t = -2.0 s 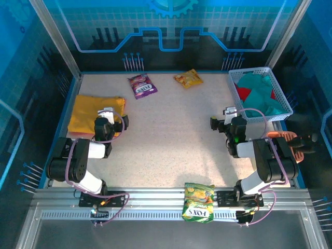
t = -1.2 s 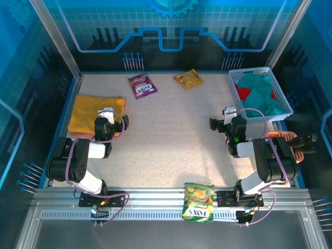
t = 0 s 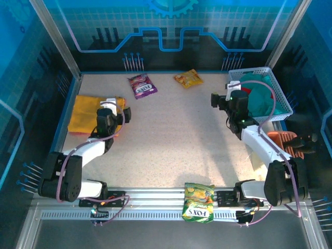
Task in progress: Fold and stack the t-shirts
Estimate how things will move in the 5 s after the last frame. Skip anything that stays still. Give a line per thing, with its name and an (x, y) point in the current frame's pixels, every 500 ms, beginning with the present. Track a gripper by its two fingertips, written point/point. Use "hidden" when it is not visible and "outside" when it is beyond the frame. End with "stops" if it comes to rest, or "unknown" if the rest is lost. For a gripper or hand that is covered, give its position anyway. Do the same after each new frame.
teal t-shirt: (260, 95) (260, 95) (260, 96) (260, 96) (260, 96) (260, 96) (259, 96) (259, 96) (259, 95) (255, 96) (242, 96)
robot's left gripper: (108, 109)/(126, 108) (118, 110)/(136, 109) (124, 121)/(140, 119) (127, 123)/(143, 122) (129, 126)/(145, 124) (130, 126)/(146, 124) (131, 128)/(147, 126) (132, 129)/(148, 128) (133, 130)/(148, 129) (133, 131)/(149, 130) (136, 131)/(151, 129)
robot's right gripper: (216, 94)/(236, 94) (227, 89)/(244, 96) (241, 91)/(252, 96) (249, 96)/(258, 102) (253, 101)/(255, 102) (249, 95)/(258, 101) (246, 96)/(255, 100) (252, 98)/(254, 99) (254, 89)/(254, 89) (267, 73)/(267, 73) (245, 75)/(245, 75)

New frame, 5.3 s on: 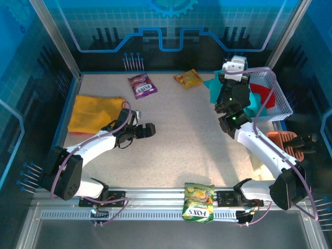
teal t-shirt: (234, 95) (211, 93) (180, 127) (179, 128) (179, 128) (175, 131) (171, 135) (163, 141) (166, 134) (176, 122) (177, 122)
robot's left gripper: (138, 133)/(153, 130) (139, 132)/(154, 129) (130, 129)/(146, 125) (143, 143)/(156, 142) (166, 145)/(177, 145) (172, 141)/(174, 141) (155, 144)/(155, 144) (135, 147)/(136, 147) (134, 129)/(135, 129) (128, 131)/(138, 131) (155, 148)/(163, 149)
robot's right gripper: (242, 60)/(242, 60) (209, 58)/(209, 58) (161, 100)/(174, 93) (187, 111)/(206, 110) (204, 117)/(222, 122) (208, 121)/(226, 126) (191, 121)/(208, 123) (186, 124)/(186, 124) (216, 97)/(216, 97) (213, 118)/(231, 122) (210, 119)/(228, 124)

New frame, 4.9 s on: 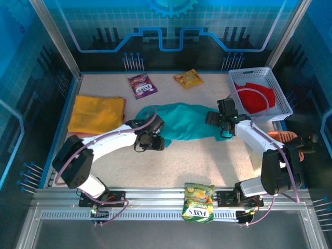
teal t-shirt: (177, 122) (177, 122) (177, 123) (177, 126) (172, 133) (167, 139) (165, 142) (165, 143) (164, 148) stops
robot's left gripper: (152, 146)/(160, 147) (157, 144)/(167, 145) (159, 139)/(160, 139) (144, 152)/(145, 152) (129, 167)/(140, 176) (135, 133)/(149, 135) (138, 130)/(151, 130) (132, 133)/(145, 132) (134, 130)/(147, 128) (146, 118)/(156, 116) (146, 121)/(158, 120)
robot's right gripper: (211, 119)/(228, 123) (212, 121)/(230, 126) (213, 122)/(230, 127) (212, 123)/(228, 129) (213, 118)/(230, 123) (196, 115)/(212, 116) (170, 120)/(181, 114) (178, 119)/(178, 119) (173, 148)/(176, 145) (180, 131)/(195, 125) (191, 126)/(208, 124)

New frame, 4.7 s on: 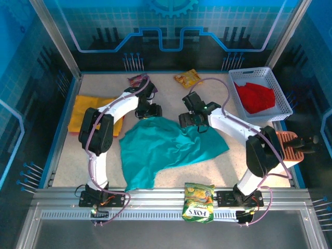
teal t-shirt: (164, 148) (164, 148) (167, 151) (170, 155) (172, 158) (172, 158) (172, 158) (172, 157) (171, 155) (169, 150) (166, 140)
robot's left gripper: (148, 117)/(159, 116) (147, 120)/(158, 120) (149, 117)/(149, 117) (141, 118)/(142, 118) (129, 154)/(145, 153) (133, 133)/(143, 132) (143, 131)/(151, 131) (143, 133)/(147, 133) (143, 129)/(144, 129) (139, 86)/(139, 86) (129, 55)/(131, 54)
robot's right gripper: (185, 122)/(201, 119) (192, 127)/(208, 126) (201, 124)/(201, 124) (217, 130)/(217, 130) (214, 143)/(225, 146) (209, 134)/(224, 135) (207, 134)/(223, 135) (207, 133)/(222, 134) (208, 132)/(223, 134) (209, 131)/(224, 133) (211, 130)/(226, 133)

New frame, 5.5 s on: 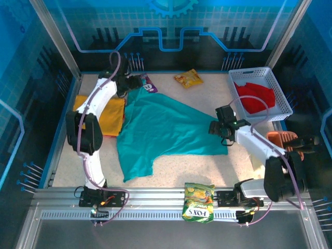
teal t-shirt: (162, 130) (162, 130) (162, 130) (157, 131) stops
robot's left gripper: (127, 90)/(139, 85) (139, 131)/(152, 128) (137, 141)/(149, 139) stops
robot's right gripper: (214, 129)/(229, 133) (212, 122)/(223, 126) (216, 122)/(216, 122) (180, 139)/(180, 138) (181, 129)/(193, 126) (190, 131)/(196, 131) (188, 134)/(192, 135) (190, 131)/(191, 132) (176, 130)/(179, 129) (179, 131)/(189, 128) (191, 130)/(197, 132)

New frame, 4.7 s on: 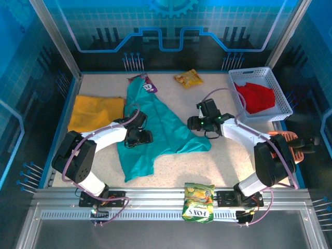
teal t-shirt: (155, 132) (155, 132) (155, 132) (155, 131) (154, 131) (152, 134) (152, 135) (153, 135) (152, 135) (148, 138) (147, 139)
robot's left gripper: (137, 143)/(149, 140) (137, 143)/(149, 140) (137, 143)/(149, 141) (137, 144)/(149, 142) (137, 144)/(149, 142) (135, 144)/(147, 141) (135, 144)/(147, 141) (136, 144)/(147, 141) (135, 144)/(147, 141) (130, 141)/(142, 138) (129, 143)/(141, 140)
robot's right gripper: (190, 124)/(199, 125) (188, 130)/(193, 133) (187, 127)/(190, 130) (189, 126)/(189, 126) (179, 123)/(179, 123) (168, 147)/(170, 145) (172, 130)/(181, 128) (180, 125)/(188, 127) (176, 128)/(176, 128) (161, 142)/(164, 140) (160, 134)/(170, 129)

